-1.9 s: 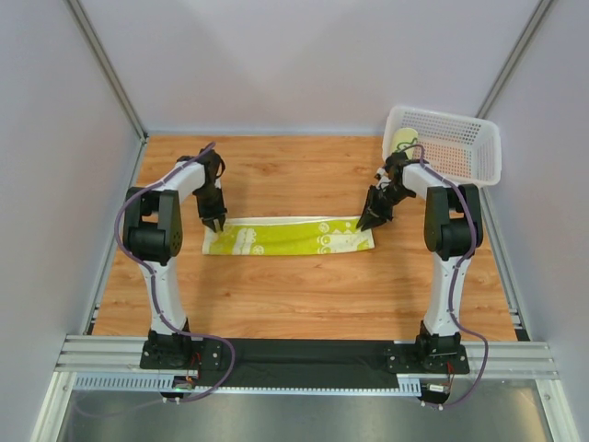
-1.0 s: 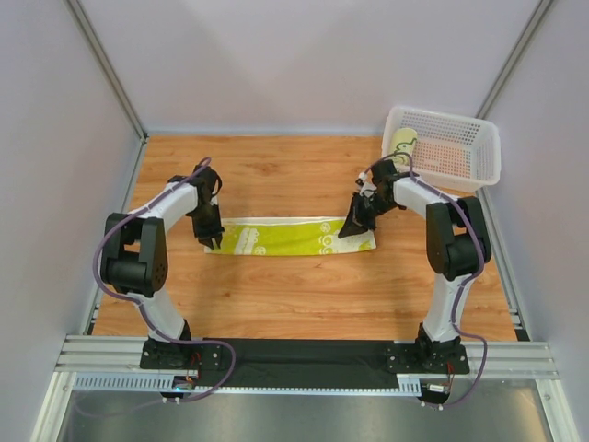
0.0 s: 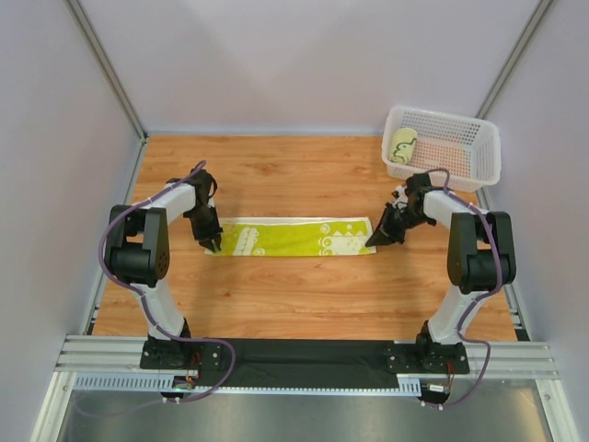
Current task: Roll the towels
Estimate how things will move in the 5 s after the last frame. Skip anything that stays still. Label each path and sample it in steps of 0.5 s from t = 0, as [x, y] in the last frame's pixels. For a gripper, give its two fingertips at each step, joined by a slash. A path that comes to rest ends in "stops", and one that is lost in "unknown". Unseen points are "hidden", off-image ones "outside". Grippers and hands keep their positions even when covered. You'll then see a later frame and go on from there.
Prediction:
robot's left gripper: [215, 250]/[219, 249] [217, 250]/[221, 249] [219, 252]/[222, 251] [218, 252]/[221, 251] [216, 253]/[220, 252] [216, 253]/[220, 251] [211, 253]/[224, 250] [210, 253]/[224, 249] [211, 253]/[224, 249] [207, 238]/[220, 233] [207, 254]/[219, 250]
robot's right gripper: [365, 245]/[365, 245] [265, 229]/[265, 229] [248, 258]/[248, 258] [290, 256]/[290, 256] [346, 244]/[346, 244] [375, 240]/[383, 246] [373, 242]/[384, 251] [365, 245]/[375, 253] [366, 250]/[367, 250] [400, 236]/[400, 236] [317, 212]/[317, 212]

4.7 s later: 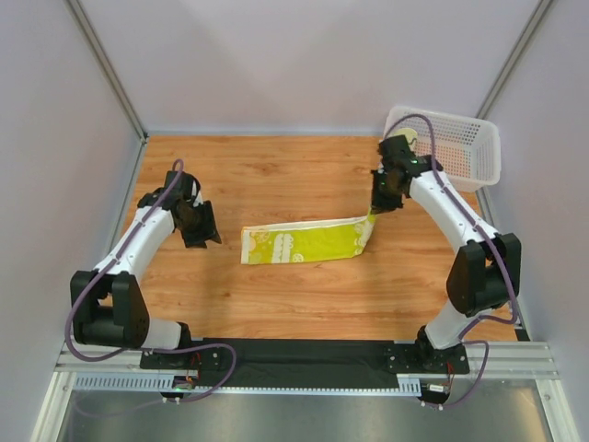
yellow-green patterned towel: [306, 241] [291, 241] [286, 242] stops
robot's left gripper: [207, 246]/[220, 241] [206, 254]/[218, 250] [206, 257]/[217, 252] [206, 257]/[217, 253] [209, 255]/[220, 251] [236, 235]/[246, 233] [245, 234]/[254, 232] [247, 236]/[253, 235] [248, 227]/[248, 227] [241, 228]/[244, 228] [258, 238]/[258, 238]
robot's right gripper: [374, 213]/[374, 213] [291, 221]/[291, 221] [271, 233]/[271, 233] [255, 244]/[258, 243] [245, 245]/[261, 239] [305, 225]/[309, 225] [318, 243]/[318, 243] [325, 257]/[325, 257] [325, 258]/[325, 258] [325, 257]/[325, 257] [306, 239]/[306, 239]

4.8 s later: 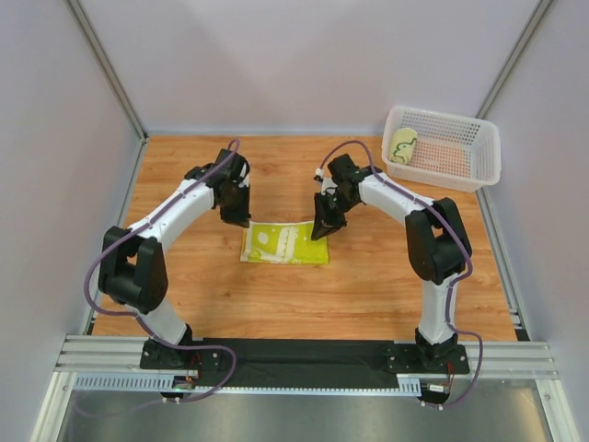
robot's left gripper: [248, 226]/[248, 226] [257, 254]/[257, 254] [248, 255]/[249, 255] [240, 245]/[243, 245] [239, 244]/[240, 244] [239, 249]/[240, 249] [234, 219]/[241, 220] [223, 202]/[252, 209] [275, 234]/[297, 253] [313, 274]/[317, 281] [294, 278]/[302, 290]
robot's right gripper: [312, 239]/[313, 239] [309, 254]/[309, 254] [320, 262]/[320, 262] [314, 229]/[324, 234] [312, 234]/[314, 235] [321, 249]/[322, 249] [327, 230]/[346, 236] [337, 212]/[363, 220] [367, 198]/[390, 215] [370, 219]/[395, 235] [371, 224]/[397, 239]

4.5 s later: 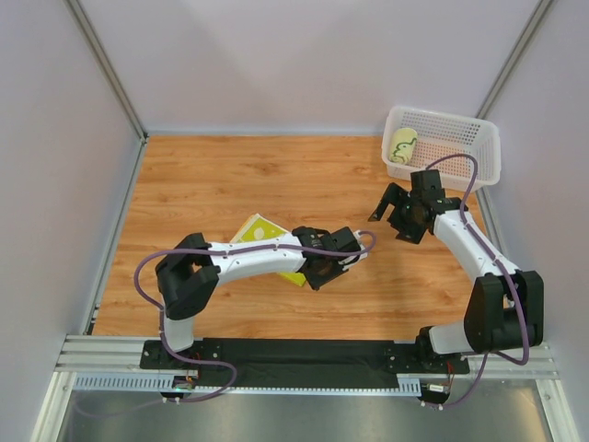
robot's left gripper: [312, 275]/[317, 282] [293, 280]/[301, 291] [295, 283]/[303, 293] [298, 276]/[306, 287] [302, 281]/[304, 284] [297, 279]/[297, 279] [299, 267]/[299, 267] [292, 263]/[292, 263] [289, 269]/[289, 269] [284, 263]/[284, 263] [273, 263]/[273, 263]
robot's right gripper: [370, 220]/[395, 236] [371, 225]/[397, 240] [371, 229]/[398, 243] [370, 228]/[397, 242] [368, 227]/[395, 241] [329, 244]/[352, 258] [303, 247]/[323, 262] [307, 244]/[312, 247] [306, 234]/[312, 237] [317, 224]/[327, 229] [320, 222]/[328, 226]

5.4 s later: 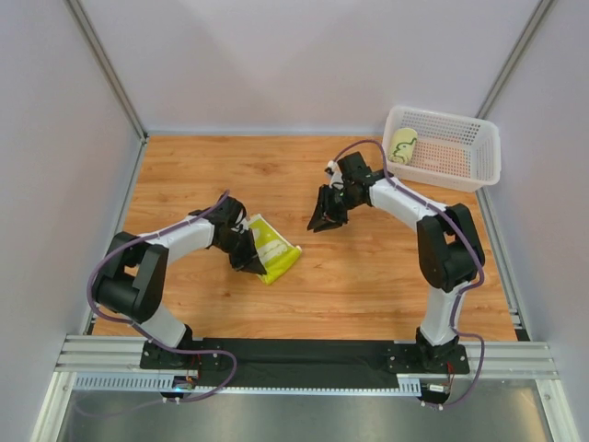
robot's left gripper: [265, 273]/[265, 273] [264, 276]/[264, 276] [264, 275]/[264, 275] [265, 275]/[265, 275] [264, 275]/[264, 275] [251, 274]/[255, 273] [260, 254]/[266, 256] [280, 268]/[284, 271] [269, 271]/[275, 274] [261, 271]/[270, 276] [258, 274]/[273, 282]
robot's right gripper: [308, 229]/[313, 231] [292, 246]/[293, 246] [286, 259]/[286, 259] [282, 255]/[283, 256] [289, 257]/[289, 257] [294, 256]/[294, 256] [294, 256]/[294, 256] [295, 256]/[295, 256] [295, 256]/[295, 256] [295, 256]/[295, 256] [287, 238]/[287, 238]

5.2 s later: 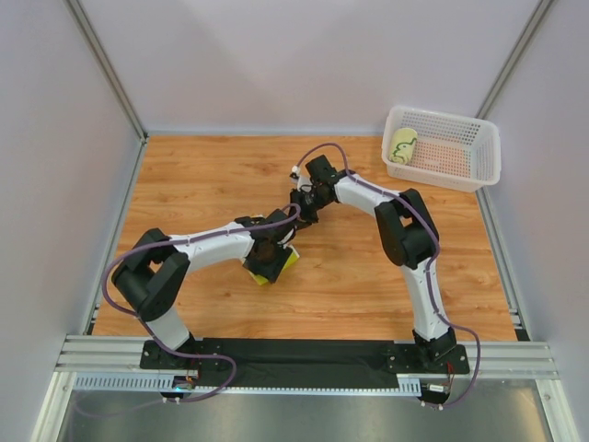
yellow-green patterned towel: [264, 250] [264, 250] [269, 250] [271, 250] [271, 250] [271, 250] [273, 252] [280, 261] [278, 260] [280, 267] [283, 276]
robot's left gripper: [259, 275]/[273, 282] [268, 275]/[281, 279] [282, 273]/[294, 274] [281, 274]/[294, 274] [282, 275]/[297, 280] [281, 275]/[292, 281] [285, 277]/[285, 277] [287, 286]/[287, 286] [284, 274]/[284, 274] [291, 280]/[291, 280] [294, 295]/[294, 295]
robot's right gripper: [284, 233]/[284, 233] [322, 223]/[327, 226] [303, 254]/[313, 258] [297, 252]/[304, 257] [296, 253]/[300, 255] [295, 250]/[299, 252] [302, 252]/[305, 254] [333, 238]/[340, 243] [339, 237]/[346, 242] [335, 244]/[343, 250] [315, 251]/[330, 259]

